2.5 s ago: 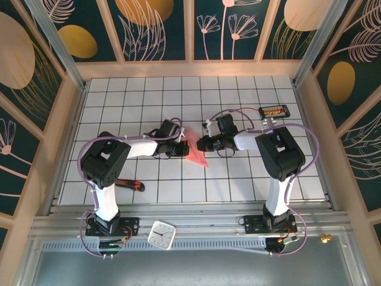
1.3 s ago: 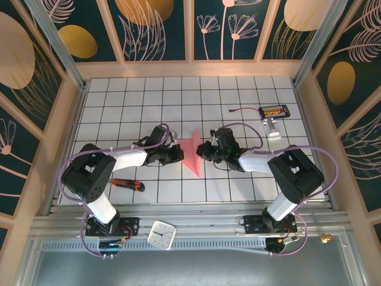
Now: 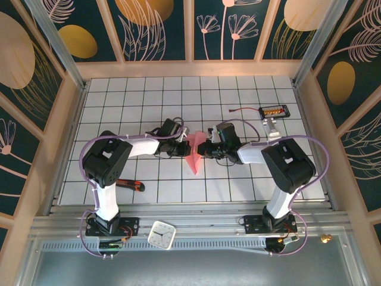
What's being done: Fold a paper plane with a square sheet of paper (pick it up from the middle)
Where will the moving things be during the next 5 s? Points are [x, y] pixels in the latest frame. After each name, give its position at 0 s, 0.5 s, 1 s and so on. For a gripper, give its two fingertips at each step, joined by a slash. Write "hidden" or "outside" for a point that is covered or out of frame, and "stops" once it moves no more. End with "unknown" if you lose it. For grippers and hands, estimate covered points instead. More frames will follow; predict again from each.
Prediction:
robot's left gripper: [189, 152]/[189, 152] [188, 152]/[188, 152] [187, 151]/[190, 151] [187, 148]/[191, 148] [193, 141]/[194, 141] [197, 139]/[197, 139] [195, 141]/[196, 141] [194, 141]/[194, 141] [193, 141]/[194, 141] [191, 141]/[193, 140] [188, 143]/[188, 143]

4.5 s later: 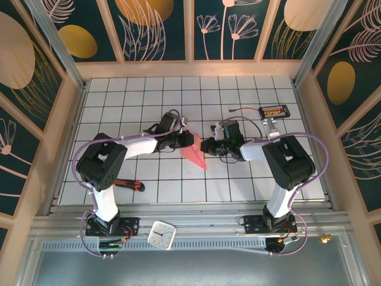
robot's left gripper: [191, 141]/[193, 140] [188, 143]/[188, 143] [187, 144]/[188, 144] [185, 146]/[187, 145] [183, 149]/[184, 149] [182, 148]/[184, 148] [191, 157]/[191, 157] stops
robot's right gripper: [199, 148]/[200, 148] [195, 148]/[197, 148] [191, 149]/[192, 149] [193, 151]/[193, 151] [192, 151]/[192, 151] [197, 150]/[198, 151] [201, 150]/[201, 150] stops

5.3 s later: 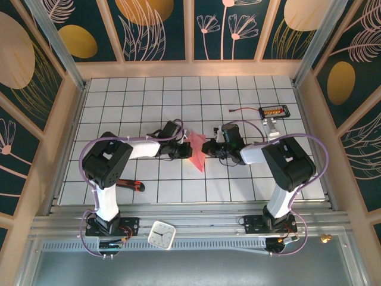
robot's left gripper: [191, 154]/[191, 154] [191, 154]/[191, 154] [192, 146]/[193, 146] [200, 139]/[200, 139] [195, 140]/[195, 140] stops
robot's right gripper: [201, 149]/[202, 150] [201, 152]/[201, 152] [201, 152]/[201, 152] [201, 152]/[201, 152] [201, 152]/[201, 152] [201, 151]/[203, 151] [201, 147]/[204, 148] [197, 157]/[198, 157] [199, 157]/[201, 157] [198, 156]/[201, 156] [198, 160]/[199, 160]

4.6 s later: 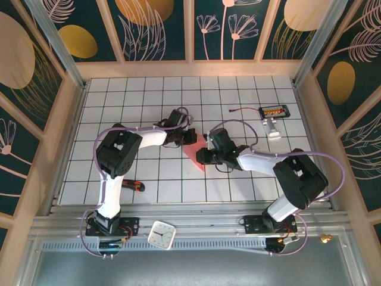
robot's left gripper: [195, 140]/[195, 140] [195, 140]/[195, 140] [194, 140]/[194, 140] [192, 140]/[193, 140] [196, 142]/[196, 142] [198, 147]/[198, 147] [197, 147]/[197, 147] [196, 145]/[196, 145] [196, 145]/[196, 145] [195, 144]/[197, 144] [200, 153]/[201, 153]
robot's right gripper: [197, 157]/[199, 157] [199, 161]/[200, 161] [200, 162]/[201, 162] [201, 162]/[202, 162] [201, 162]/[202, 162] [202, 162]/[202, 162] [204, 165]/[204, 165] [206, 162]/[206, 162] [199, 158]/[200, 158] [204, 164]/[204, 164] [204, 164]/[204, 164]

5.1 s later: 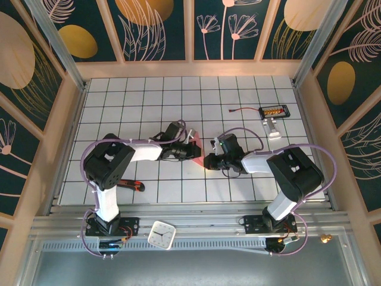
pink folded paper: [194, 149] [195, 148] [195, 147] [194, 146] [187, 135] [191, 146] [193, 151] stops
robot's left gripper: [201, 155]/[201, 155] [201, 156]/[201, 156] [197, 151]/[197, 151] [192, 146]/[192, 146] [183, 132]/[183, 132] [187, 143]/[187, 143] [190, 151]/[190, 151] [194, 147]/[194, 147] [194, 147]/[194, 147] [191, 146]/[191, 145] [189, 139]/[189, 139]
robot's right gripper: [204, 164]/[204, 164] [204, 164]/[204, 164] [204, 164]/[204, 164] [204, 164]/[205, 164] [205, 163]/[205, 163] [203, 157]/[203, 157] [198, 159]/[198, 160] [199, 162]/[199, 162] stops

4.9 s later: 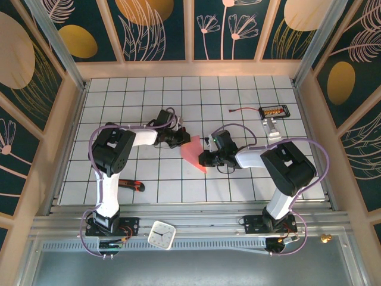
pink folded paper: [192, 153] [192, 151] [195, 153] [196, 154] [196, 154] [203, 149] [227, 130] [213, 147] [205, 157] [197, 158] [192, 147]
robot's left gripper: [189, 141]/[189, 141] [188, 136]/[188, 136] [173, 123]/[174, 122] [181, 145]/[186, 143] [181, 145]/[186, 143] [181, 145]/[186, 143] [167, 132]/[172, 129] [156, 137]/[162, 133] [187, 152]/[189, 150] [201, 143]/[201, 142] [184, 141]/[187, 141]
robot's right gripper: [200, 162]/[200, 162] [200, 161]/[200, 161] [202, 163]/[202, 163] [206, 151]/[211, 152] [204, 153]/[210, 154] [203, 149]/[204, 149] [227, 118]/[227, 118] [197, 160]/[200, 158] [209, 152]/[212, 152] [199, 168]/[200, 168] [202, 152]/[207, 153]

